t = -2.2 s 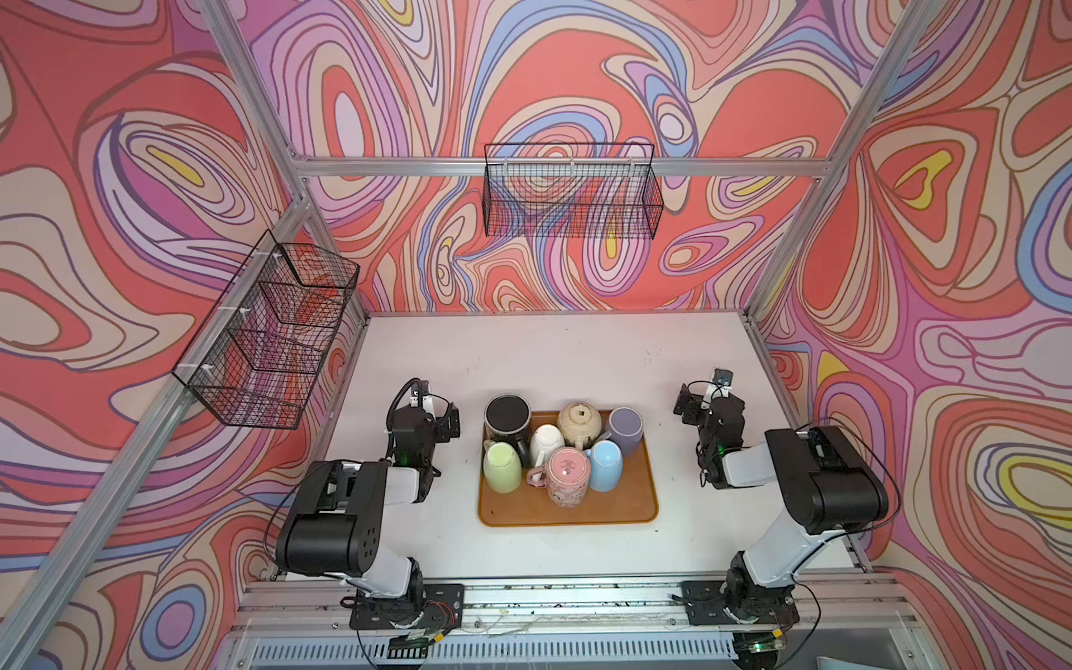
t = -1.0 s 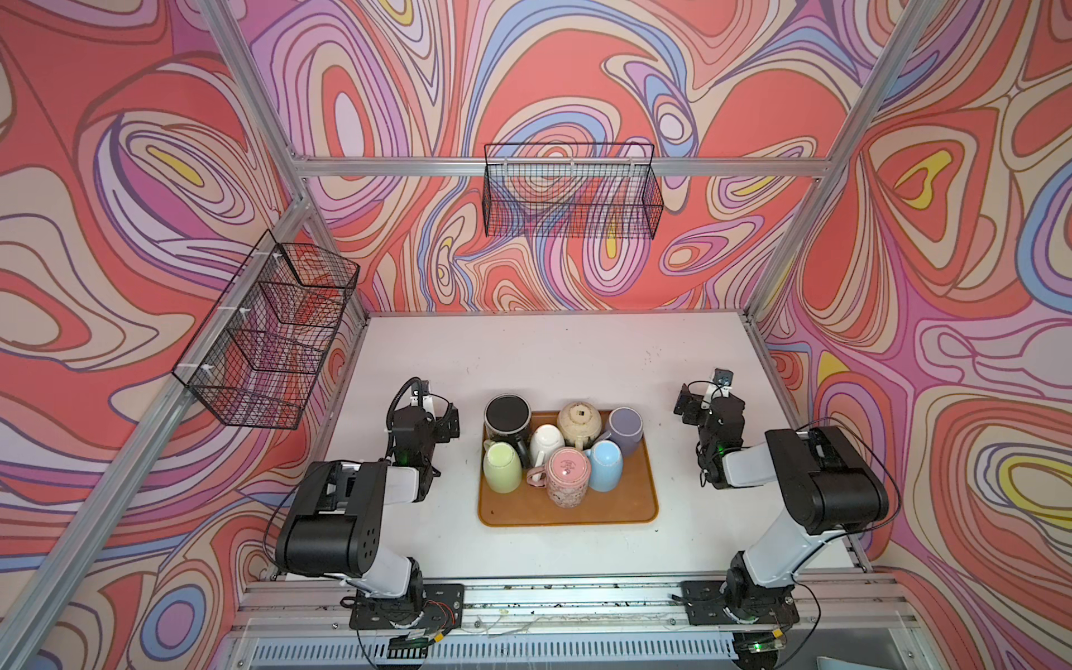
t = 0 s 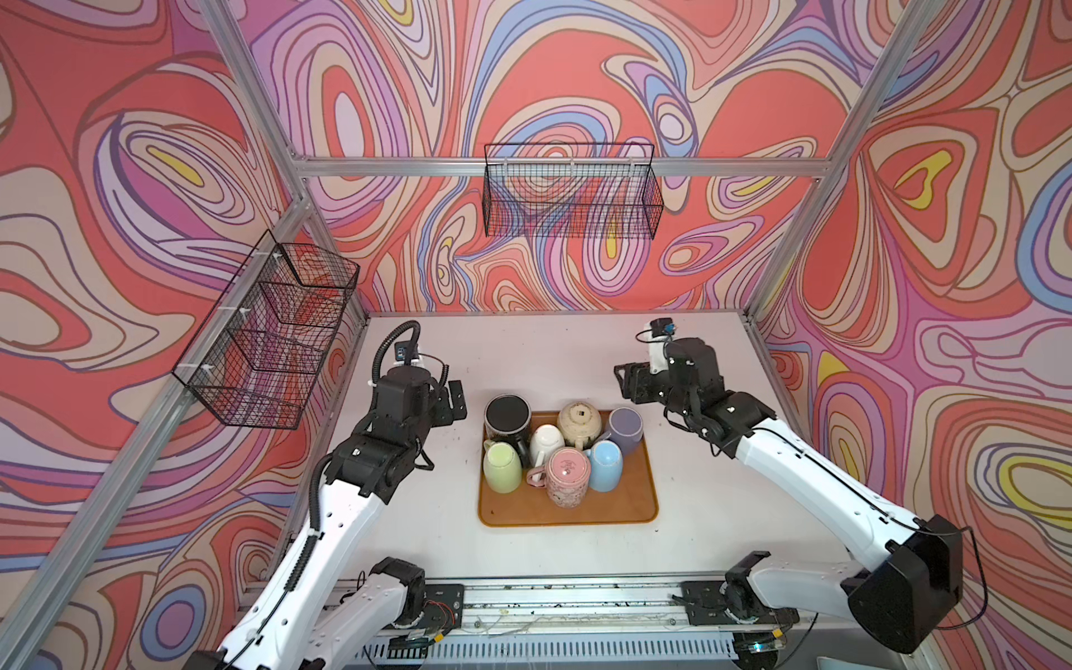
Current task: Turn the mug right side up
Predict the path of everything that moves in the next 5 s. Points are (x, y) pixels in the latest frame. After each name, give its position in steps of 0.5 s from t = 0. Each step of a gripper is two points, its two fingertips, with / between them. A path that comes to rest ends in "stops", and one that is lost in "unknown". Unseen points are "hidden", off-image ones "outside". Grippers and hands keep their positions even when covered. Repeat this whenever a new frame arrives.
black skull-patterned mug with red interior: (507, 424) (507, 424) (507, 424) (507, 424) (507, 424) (507, 424) (508, 422) (515, 399) (523, 375) (551, 353) (553, 335)
robot's left gripper: (407, 390)/(456, 384) (388, 420)/(437, 404) (395, 434)/(443, 418) (396, 434)/(444, 419) (396, 436)/(444, 422) (396, 439)/(444, 425) (396, 440)/(444, 426) (401, 440)/(448, 427) (431, 428)/(472, 419) (495, 423)/(515, 420) (535, 390)/(544, 390)
robot's right gripper: (614, 370)/(641, 367) (526, 423)/(542, 416) (522, 441)/(533, 435) (514, 443)/(527, 436) (513, 444)/(525, 438) (517, 445)/(523, 442) (517, 444)/(522, 442) (517, 433)/(522, 431) (535, 401)/(539, 400) (564, 379)/(568, 379) (563, 358)/(565, 360)

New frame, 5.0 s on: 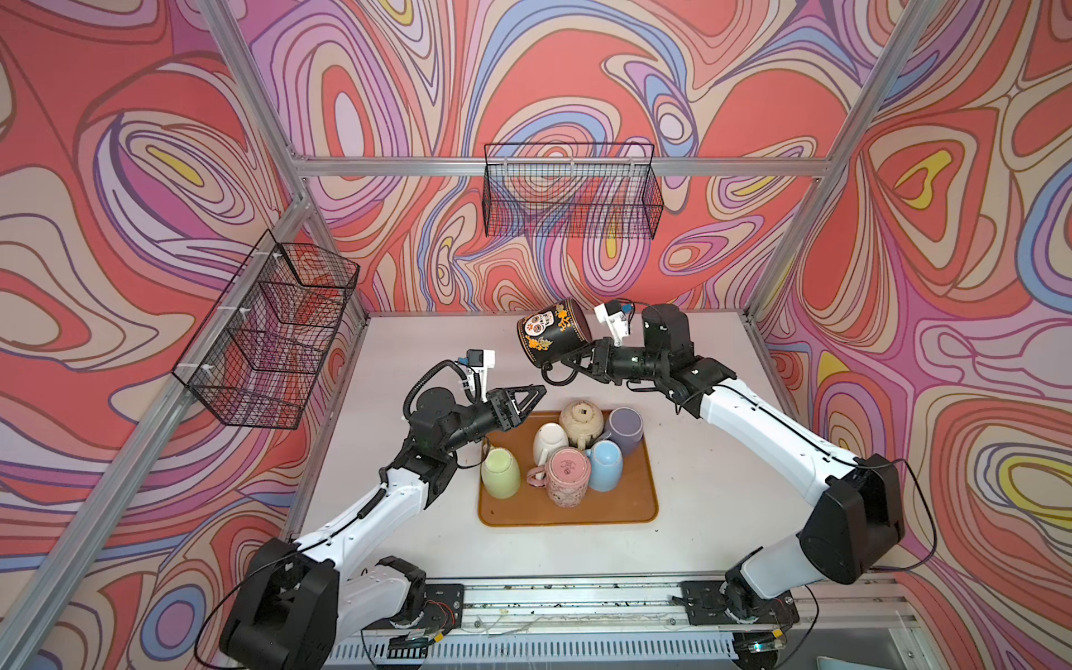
black skull-patterned mug with red interior: (553, 335) (557, 327) (558, 326) (552, 333) (545, 340) (516, 361) (479, 360) (456, 353) (444, 354) stops
robot's left gripper: (535, 390)/(544, 390) (550, 365)/(554, 365) (557, 365)/(559, 364) (557, 367)/(558, 366) (547, 375)/(548, 375) (509, 391)/(514, 389) (472, 382)/(478, 380) (453, 380)/(460, 379) (442, 365)/(449, 364) stops
robot's right gripper: (563, 358)/(565, 360) (565, 352)/(567, 354) (566, 355)/(567, 357) (568, 360)/(569, 361) (565, 370)/(569, 373) (565, 372)/(570, 374) (569, 379)/(575, 380) (577, 384)/(583, 384) (577, 393)/(584, 392) stops

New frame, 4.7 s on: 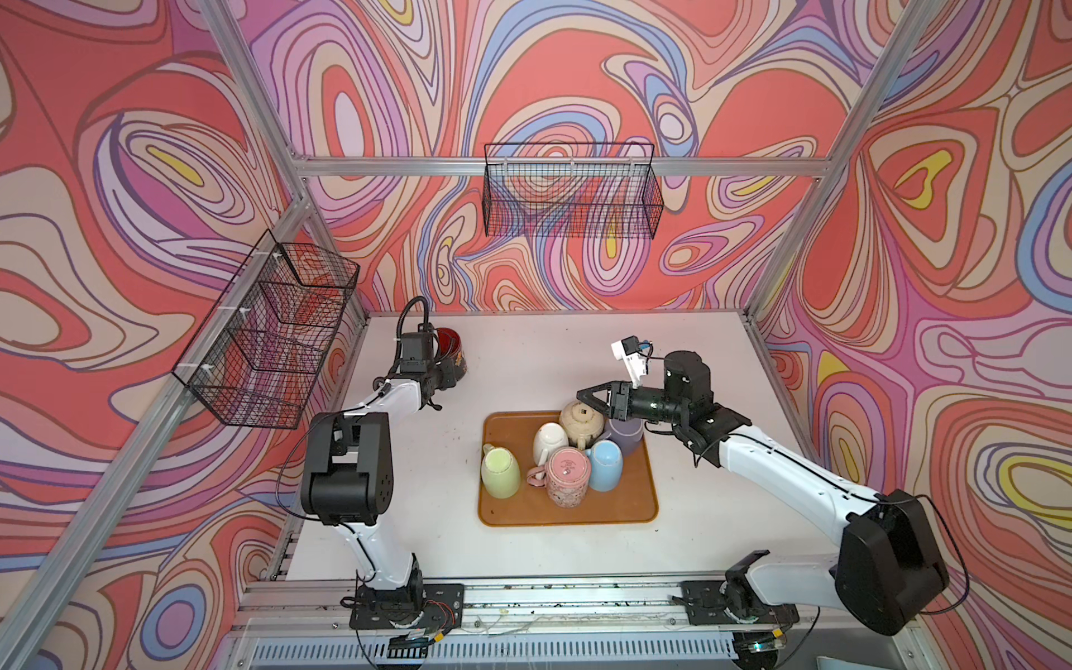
robot's left gripper: (440, 368)/(446, 368) (433, 372)/(444, 371) (413, 350)/(447, 347) (489, 390)/(516, 398) (516, 420)/(534, 426) (524, 444)/(536, 448) (537, 451)/(545, 454) (538, 461)/(544, 464) (534, 477)/(539, 479) (522, 469)/(538, 476) (517, 480)/(537, 497)
robot's right gripper: (577, 395)/(584, 394) (579, 398)/(587, 398) (590, 408)/(601, 408) (607, 429)/(621, 428) (611, 454)/(626, 452) (597, 487)/(609, 484) (585, 496)/(590, 495) (586, 493)/(588, 492) (586, 485)/(588, 484) (586, 482)/(592, 480) (594, 461)/(608, 456)

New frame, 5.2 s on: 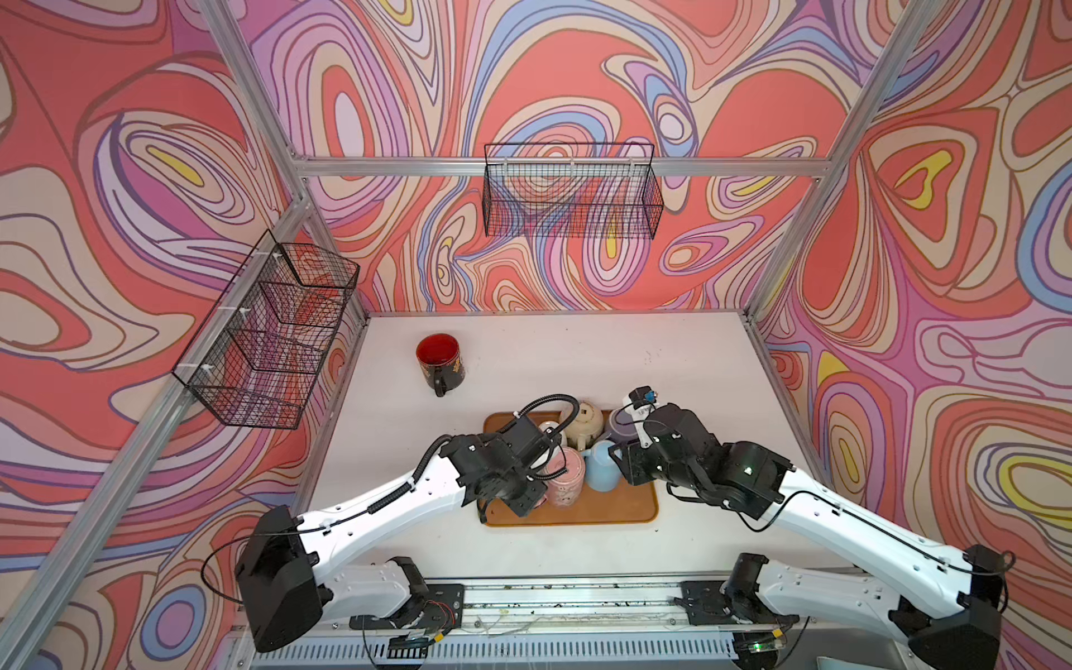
pink patterned mug: (561, 477) (561, 477) (564, 475) (565, 473) (566, 472) (567, 470) (568, 461) (568, 448) (560, 388) (567, 332) (573, 308)
robot's left gripper: (522, 482)/(539, 499) (533, 480)/(547, 497) (543, 481)/(553, 494) (542, 479)/(553, 492) (545, 479)/(556, 491) (548, 482)/(554, 489) (547, 481)/(552, 486) (545, 466)/(550, 472) (548, 413)/(554, 416) (559, 354)/(563, 354) (568, 334)/(571, 333)
robot's right gripper: (610, 451)/(625, 447) (622, 443)/(636, 439) (622, 445)/(636, 440) (624, 444)/(638, 439) (626, 446)/(640, 441) (628, 447)/(642, 442) (628, 447)/(642, 443) (624, 446)/(638, 441) (627, 423)/(643, 420) (602, 398)/(606, 399) (595, 359)/(591, 361)

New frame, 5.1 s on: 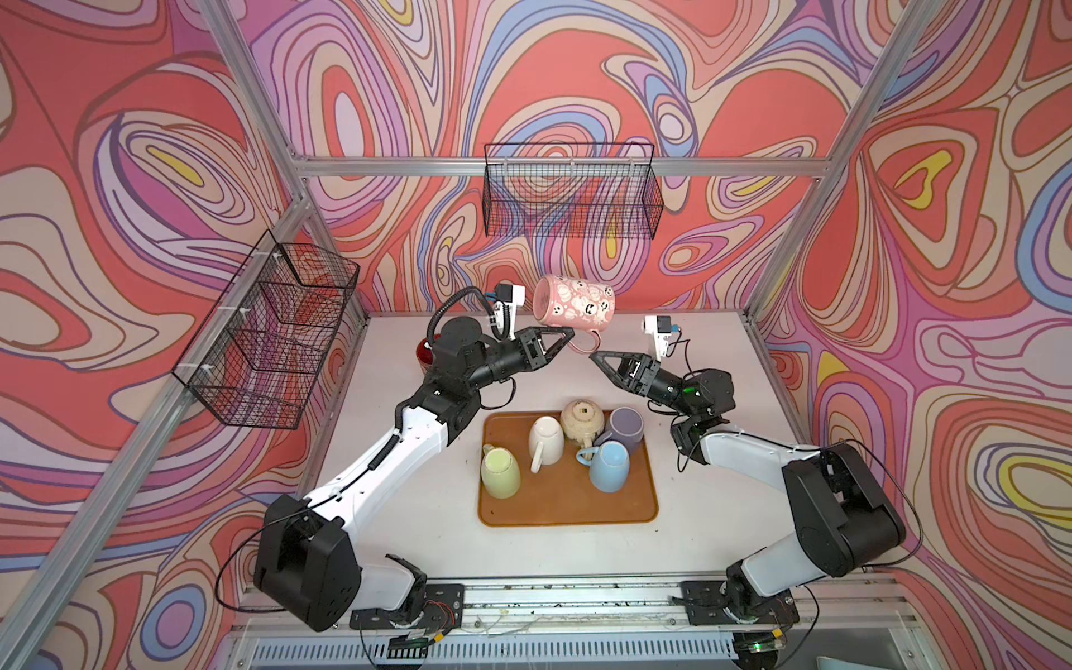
pink patterned mug: (574, 305) (576, 305) (575, 308) (574, 311) (555, 318) (509, 328) (499, 362) (487, 365) (483, 360) stops
robot's left gripper: (569, 333)/(572, 332) (572, 334)/(575, 332) (577, 332)/(580, 332) (574, 338)/(578, 338) (540, 362)/(564, 366) (455, 407)/(499, 398) (404, 437)/(454, 423) (396, 447)/(447, 436) stops
robot's right gripper: (597, 354)/(592, 354) (594, 335)/(589, 335) (590, 329)/(586, 330) (585, 333)/(584, 333) (578, 342)/(579, 344) (520, 346)/(524, 346) (505, 370)/(509, 369) (494, 372)/(499, 371) (487, 368)/(492, 367) stops

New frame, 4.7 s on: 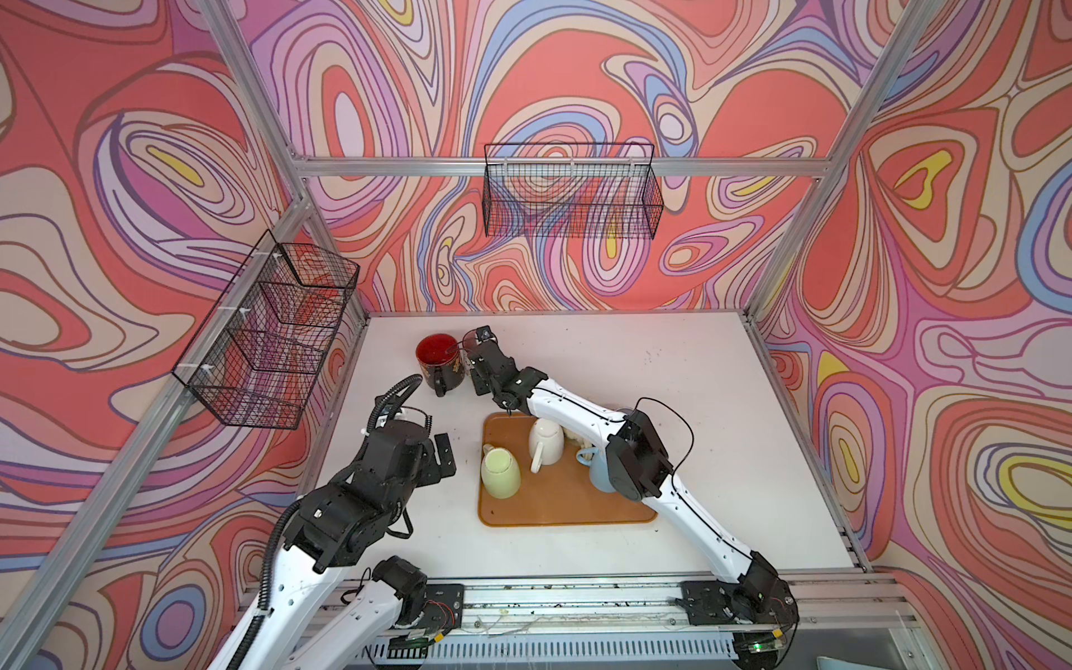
white mug: (546, 442) (546, 442) (546, 442) hidden hidden hidden hidden hidden hidden hidden (559, 384)
robot's left gripper: (394, 450)/(446, 439) (396, 449)/(448, 440) (425, 443)/(473, 443) (482, 442)/(522, 454) (520, 452)/(550, 466) (528, 457)/(555, 471) (531, 454)/(550, 462) (537, 455)/(547, 459) (539, 454)/(544, 456) (543, 435)/(549, 437) (545, 391)/(551, 393)
robot's right gripper: (484, 367)/(489, 366) (481, 375)/(493, 371) (490, 357)/(507, 354) (590, 356)/(608, 356) (648, 377)/(667, 380) (648, 391)/(666, 393) (646, 394)/(664, 396) (646, 395)/(663, 397) (644, 397)/(661, 399) (632, 399)/(646, 399) (606, 412)/(611, 415)

